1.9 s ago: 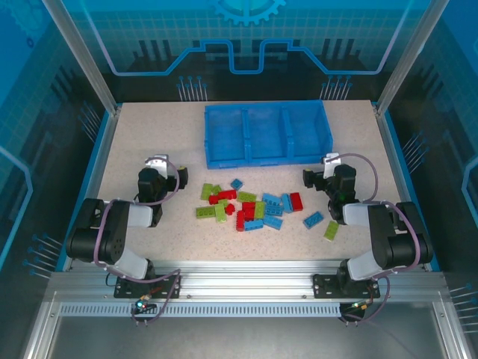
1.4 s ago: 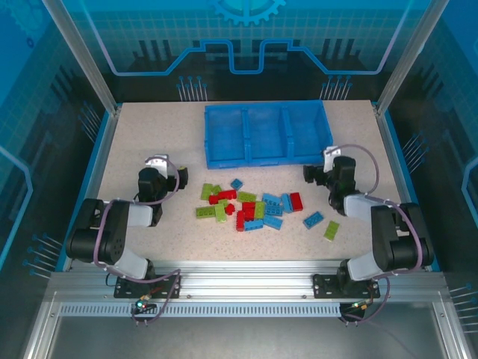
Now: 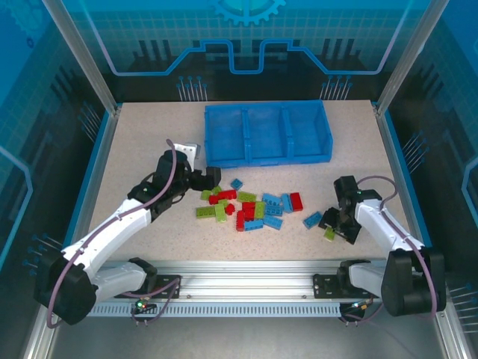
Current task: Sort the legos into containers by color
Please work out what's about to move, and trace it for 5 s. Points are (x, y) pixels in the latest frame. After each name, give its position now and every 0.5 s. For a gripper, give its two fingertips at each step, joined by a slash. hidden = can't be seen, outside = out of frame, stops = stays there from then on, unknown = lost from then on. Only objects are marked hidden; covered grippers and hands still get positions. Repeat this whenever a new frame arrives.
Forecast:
lime green lego brick: (332, 230) hidden hidden hidden hidden (227, 150) (225, 152) stops
robot's left gripper: (191, 167)/(217, 170) (191, 168)/(216, 170) (191, 168)/(216, 170) (188, 170)/(214, 171) (184, 180)/(210, 177) (180, 197)/(205, 190) (190, 209)/(215, 202) (204, 223)/(225, 220) (208, 224)/(226, 220) (213, 219)/(227, 216) (216, 218)/(224, 216)
robot's right gripper: (325, 228)/(343, 238) (325, 230)/(337, 236) (327, 229)/(334, 232) (299, 179)/(305, 181) (238, 141)/(243, 142) (225, 140)/(234, 142) (218, 147)/(234, 149) (236, 141)/(253, 143) (264, 149)/(281, 152) (283, 153)/(301, 158) (288, 161)/(306, 166)

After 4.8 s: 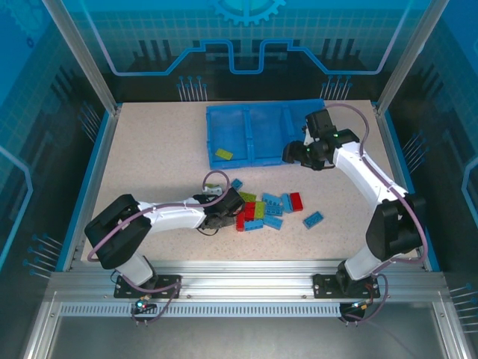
red lego brick: (249, 214) (249, 214) (249, 214) (249, 214) (249, 214) (249, 214) (249, 214) (251, 211) (246, 187) (239, 155) (239, 141)
robot's left gripper: (215, 218)/(225, 216) (215, 215)/(224, 214) (206, 192)/(216, 190) (221, 146)/(231, 144) (222, 149)/(233, 146) (216, 149)/(234, 144) (205, 165)/(223, 160) (202, 171)/(221, 165) (195, 180)/(214, 175) (190, 192)/(209, 187) (188, 195)/(208, 189)
robot's right gripper: (287, 158)/(304, 163) (288, 162)/(305, 167) (282, 166)/(300, 170) (266, 179)/(284, 179) (250, 202)/(267, 202) (246, 212)/(263, 212) (245, 213)/(258, 213) (248, 212)/(256, 212) (244, 185)/(252, 186) (231, 144)/(237, 145) (237, 139)/(243, 141)

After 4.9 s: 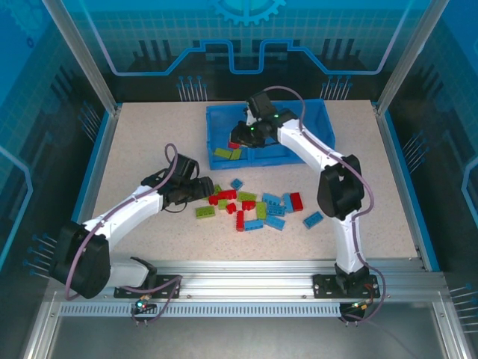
red lego brick: (235, 143) (266, 130) (265, 153) stops
long red lego brick: (240, 221) (240, 221) (240, 221) (240, 221) (240, 221) (240, 221) (239, 219) (243, 200) (266, 144) (267, 138) (264, 133)
robot's left gripper: (188, 194)/(208, 189) (191, 197)/(211, 191) (200, 199)/(220, 195) (200, 199)/(221, 194) (187, 200)/(209, 192) (185, 202)/(207, 195) (184, 203)/(207, 195) (184, 203)/(207, 196) (185, 203)/(207, 196) (186, 204)/(208, 196) (187, 206)/(209, 199)
robot's right gripper: (233, 141)/(239, 143) (265, 127)/(270, 130) (263, 138)/(274, 143) (252, 157)/(269, 160) (238, 213)/(253, 212) (235, 217)/(248, 216) (236, 220)/(245, 219) (231, 202)/(237, 201) (263, 136)/(269, 138) (263, 136)/(271, 137) (260, 144)/(277, 146)

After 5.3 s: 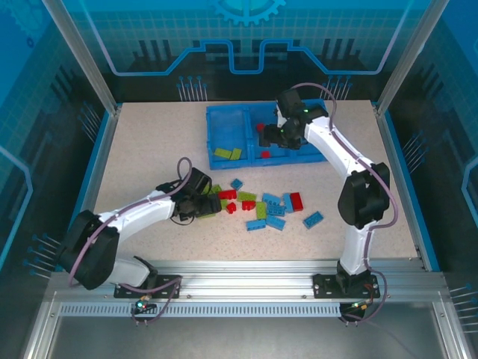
lime green lego brick: (205, 212) hidden (205, 211) hidden hidden hidden (226, 156) stops
blue lego brick: (271, 199) (271, 199) (271, 199) (271, 199) (271, 199) (271, 199) (271, 199) (272, 199) (275, 197) (295, 163) (308, 138)
robot's left gripper: (193, 213)/(215, 207) (193, 216)/(214, 212) (197, 214)/(213, 210) (195, 189)/(211, 185) (216, 138)/(231, 135) (217, 140)/(239, 135) (207, 142)/(231, 134) (199, 161)/(223, 153) (197, 163)/(221, 155) (194, 171)/(218, 164) (195, 179)/(220, 172)
robot's right gripper: (263, 144)/(282, 146) (268, 144)/(288, 147) (271, 149)/(291, 152) (281, 166)/(300, 167) (274, 180)/(293, 179) (269, 189)/(285, 184) (263, 201)/(276, 193) (264, 202)/(274, 195) (270, 198)/(274, 194) (289, 156)/(294, 155) (306, 130)/(311, 131)

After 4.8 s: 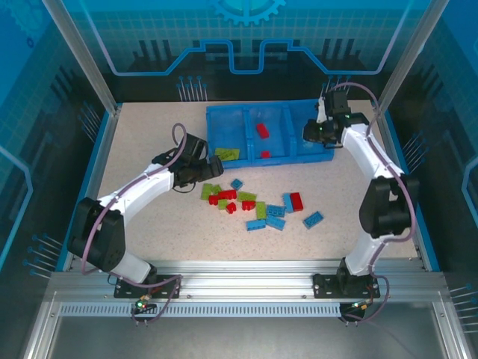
robot's left gripper: (192, 177)/(217, 169) (201, 184)/(225, 178) (215, 194)/(239, 193) (225, 207)/(242, 213) (225, 205)/(239, 212) (224, 203)/(237, 210) (226, 204)/(238, 210) (230, 205)/(236, 208) (238, 181)/(244, 184) (262, 142)/(268, 144) (259, 137)/(274, 137)
robot's right gripper: (306, 135)/(311, 136) (304, 133)/(312, 135) (298, 138)/(313, 142) (300, 135)/(315, 139) (300, 138)/(315, 142) (300, 138)/(315, 143) (300, 139)/(316, 143) (301, 141)/(316, 145) (299, 146)/(314, 150) (285, 166)/(300, 166) (266, 189)/(279, 185)

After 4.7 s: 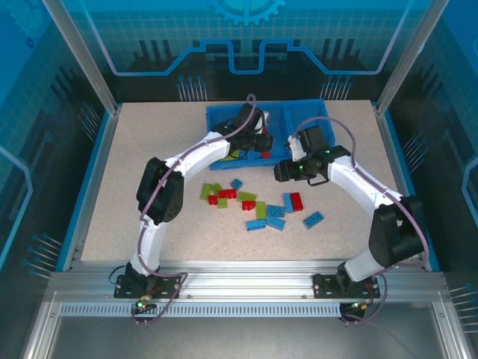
curved red lego brick: (249, 206) (249, 206) (249, 206) (249, 206) (249, 206) (249, 206) (249, 206) (246, 204) (259, 172) (267, 144) hidden
robot's left gripper: (262, 142)/(268, 143) (257, 138)/(278, 136) (219, 149)/(242, 141) (190, 167)/(213, 158) (186, 178)/(209, 168) (184, 181)/(207, 172) (183, 182)/(206, 172) (183, 184)/(206, 174) (183, 185)/(205, 175) (183, 191)/(206, 181) (189, 200)/(211, 191)
robot's right gripper: (277, 175)/(292, 173) (259, 194)/(274, 189) (238, 208)/(258, 204) (240, 210)/(261, 208) (239, 209)/(258, 207) (241, 206)/(258, 203) (242, 207)/(256, 204) (241, 207)/(253, 204) (249, 178)/(261, 177) (262, 138)/(274, 140) (260, 138)/(277, 140)

